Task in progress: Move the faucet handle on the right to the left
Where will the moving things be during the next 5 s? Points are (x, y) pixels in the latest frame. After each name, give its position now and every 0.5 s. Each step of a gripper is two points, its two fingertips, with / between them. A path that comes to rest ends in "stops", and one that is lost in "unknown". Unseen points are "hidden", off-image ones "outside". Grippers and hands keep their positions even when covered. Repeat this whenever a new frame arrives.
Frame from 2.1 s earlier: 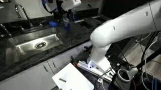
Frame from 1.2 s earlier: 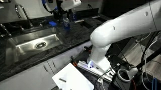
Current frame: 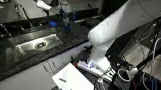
gripper: (58, 18)/(48, 15) (57, 16)/(47, 12) (57, 16)/(47, 12) (56, 15)/(47, 11) (54, 15)/(45, 10) (52, 15)/(45, 10) (49, 16)/(42, 11) (50, 16)/(44, 11) (50, 16)/(44, 12) (50, 18)/(44, 14) (50, 19)/(44, 15)

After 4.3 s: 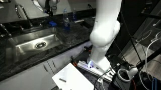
gripper: (50, 17)/(44, 13) (50, 19)/(44, 14) (50, 19)/(44, 15) (50, 19)/(44, 15) (49, 20)/(44, 15) (48, 20)/(43, 15) (48, 19)/(43, 14) (49, 20)/(44, 15) (49, 20)/(45, 18) (47, 19)/(45, 18) (47, 19)/(45, 18)

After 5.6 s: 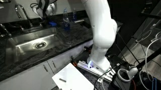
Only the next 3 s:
gripper: (47, 19)/(46, 18) (47, 19)/(46, 18) (47, 20)/(46, 18) (47, 20)/(46, 19) (48, 24)/(44, 21) (51, 27)/(44, 23) (54, 25)/(48, 21)

